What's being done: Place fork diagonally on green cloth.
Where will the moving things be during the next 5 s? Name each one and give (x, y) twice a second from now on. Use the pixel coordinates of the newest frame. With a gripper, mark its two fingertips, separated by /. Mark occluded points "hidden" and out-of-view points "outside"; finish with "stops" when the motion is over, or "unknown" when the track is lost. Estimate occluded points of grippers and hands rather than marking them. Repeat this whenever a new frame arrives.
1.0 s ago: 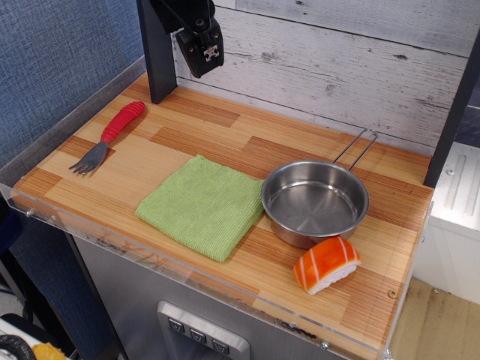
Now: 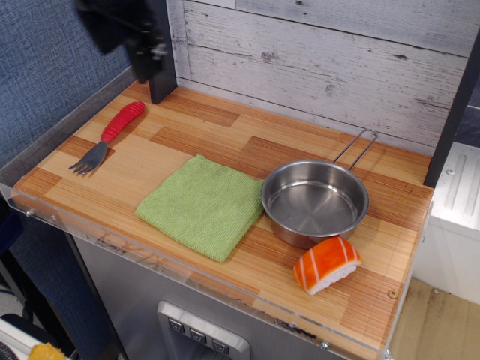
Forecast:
red-handled fork: (109, 137) (109, 137) (109, 137) (109, 137) (109, 137) (105, 132) (102, 122) (128, 91) (176, 68) (196, 103) (213, 140)
black robot gripper: (145, 81)/(106, 52) (111, 110)/(70, 90) (113, 126)/(73, 110) (117, 139)/(81, 125) (119, 143)/(91, 133) (112, 141)/(97, 135) (107, 131)/(91, 124) (134, 100)/(118, 92) (181, 79)/(169, 70) (200, 116)/(189, 105) (215, 155)/(205, 142)

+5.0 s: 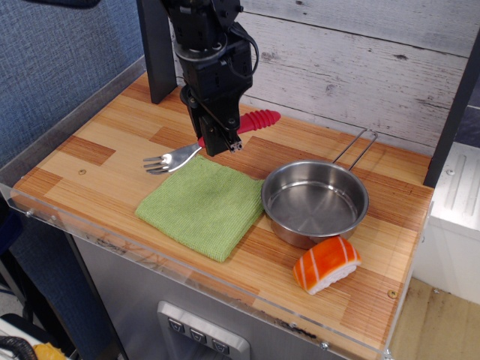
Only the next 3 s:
red-handled fork: (213, 140) (208, 162) (204, 182) (203, 190) stops
black robot gripper: (215, 155)/(205, 142) (209, 176)/(200, 163) (205, 196)/(197, 183) (206, 205)/(194, 188) (211, 212)/(188, 178) (210, 168)/(187, 132) (199, 100)/(174, 61)

